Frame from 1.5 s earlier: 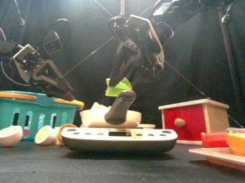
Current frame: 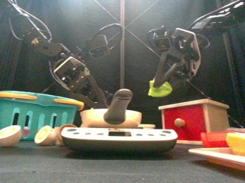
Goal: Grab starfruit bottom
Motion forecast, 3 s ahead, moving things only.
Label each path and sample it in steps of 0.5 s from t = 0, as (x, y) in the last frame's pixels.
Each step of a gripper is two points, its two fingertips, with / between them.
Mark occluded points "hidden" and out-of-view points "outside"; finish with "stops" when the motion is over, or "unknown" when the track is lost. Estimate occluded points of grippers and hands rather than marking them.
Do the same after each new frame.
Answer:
green starfruit top piece: (160, 89) (159, 89) (159, 90) (160, 91) (160, 92) (161, 93) (161, 94)
cream toy pan with gray handle: (112, 115) (107, 115) (104, 115) (103, 116) (103, 116) stops
right gripper: (155, 87)/(167, 89) (155, 88)/(166, 90) (155, 89)/(166, 90) (156, 90)/(167, 91) (156, 91)/(168, 92) (157, 93)/(168, 94) (157, 94)/(169, 95)

